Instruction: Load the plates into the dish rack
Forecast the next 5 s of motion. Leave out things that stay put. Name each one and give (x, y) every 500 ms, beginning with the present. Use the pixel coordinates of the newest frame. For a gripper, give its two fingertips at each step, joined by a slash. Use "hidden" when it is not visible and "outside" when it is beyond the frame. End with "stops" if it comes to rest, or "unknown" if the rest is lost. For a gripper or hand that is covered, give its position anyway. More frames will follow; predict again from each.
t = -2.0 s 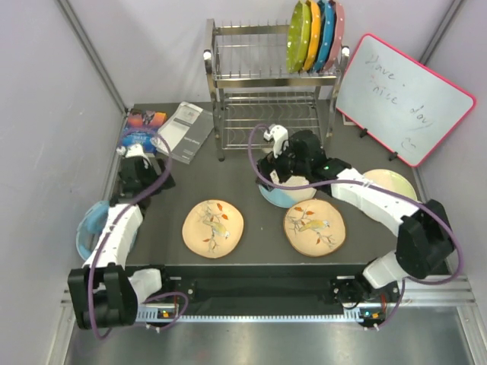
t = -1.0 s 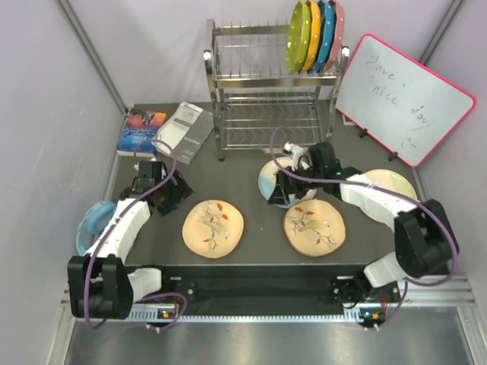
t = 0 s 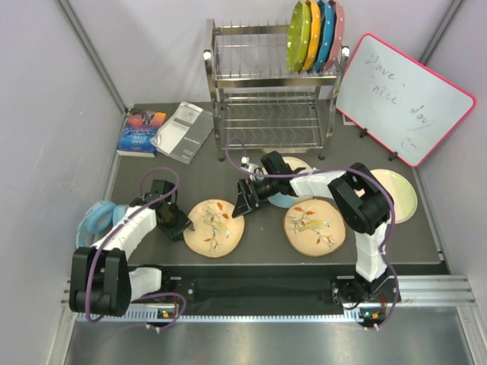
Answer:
beige plate with bird pattern: (214, 228) (216, 225) (218, 222) (218, 219) (217, 217) (216, 215) (232, 211) (243, 178) (242, 128) (244, 88) (246, 59)
robot's left gripper: (185, 237)/(193, 230) (191, 236)/(197, 229) (192, 234)/(197, 229) (193, 232)/(198, 226) (193, 230)/(199, 225) (192, 230)/(200, 224) (176, 186)/(198, 184) (124, 155)/(153, 148) (110, 161)/(139, 152) (134, 188)/(159, 181) (142, 193)/(166, 187)
robot's right gripper: (233, 216)/(245, 213) (228, 214)/(237, 215) (229, 214)/(235, 214) (229, 211)/(234, 211) (228, 209)/(231, 209) (227, 203)/(227, 203) (244, 196)/(244, 195) (256, 165)/(256, 165) (260, 123)/(260, 123) (268, 72)/(269, 72) (268, 49)/(268, 49)

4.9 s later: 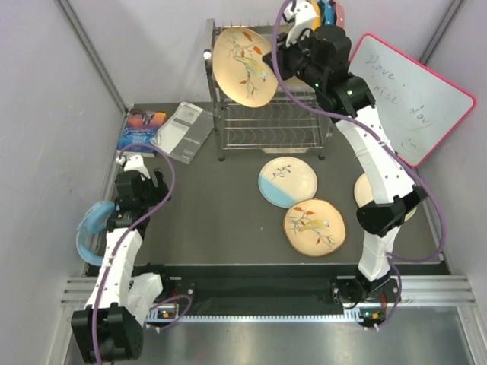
beige plate with bird pattern: (245, 67) (247, 37) (262, 18) hidden (285, 26) (282, 30) (290, 28) (289, 29) (285, 32) (288, 34) (289, 35)
robot's left gripper: (140, 193)/(164, 187) (145, 192)/(169, 187) (145, 192)/(169, 186) (145, 192)/(169, 186) (152, 206)/(175, 197) (158, 198)/(181, 190) stops
robot's right gripper: (267, 55)/(268, 55) (267, 30)/(268, 30) outside (298, 1)/(299, 1) (289, 10)/(290, 10) (287, 14)/(288, 14) (297, 9)/(298, 9) (296, 16)/(296, 16) (294, 19)/(294, 19) (288, 27)/(293, 27) (289, 18)/(304, 16)

